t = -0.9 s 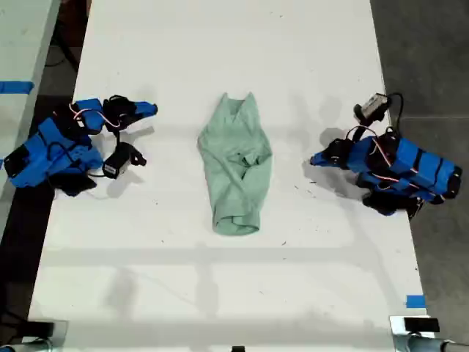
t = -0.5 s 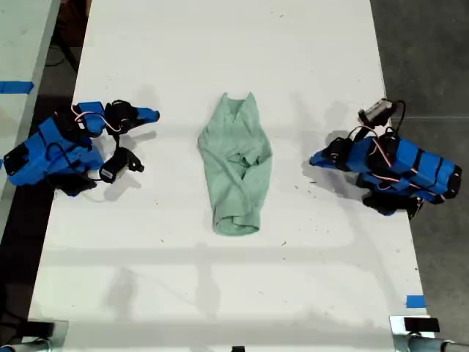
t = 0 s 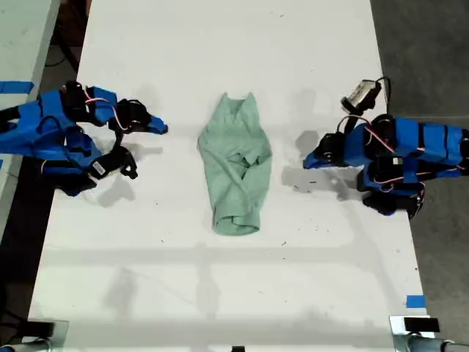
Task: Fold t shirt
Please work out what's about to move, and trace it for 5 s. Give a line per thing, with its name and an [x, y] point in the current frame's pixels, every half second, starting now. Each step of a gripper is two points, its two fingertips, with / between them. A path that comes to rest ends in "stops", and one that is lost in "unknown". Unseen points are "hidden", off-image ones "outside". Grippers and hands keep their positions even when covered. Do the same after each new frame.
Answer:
light green t-shirt: [236, 163] [236, 163] [236, 163] [235, 164] [234, 160] [235, 154] stops
robot's left gripper: [171, 128]/[171, 127] [218, 195]/[231, 199] [229, 219]/[230, 219] [228, 221]/[229, 221] [219, 220]/[219, 220] [219, 126]/[228, 127] [168, 54]/[176, 50] [168, 124]/[168, 124] [158, 127]/[158, 127] stops
robot's right gripper: [307, 165]/[306, 164] [267, 201]/[252, 199] [261, 214]/[246, 212] [261, 219]/[249, 219] [248, 221]/[246, 221] [257, 138]/[238, 134] [313, 107]/[310, 105] [317, 164]/[316, 164] [321, 161]/[318, 160] stops

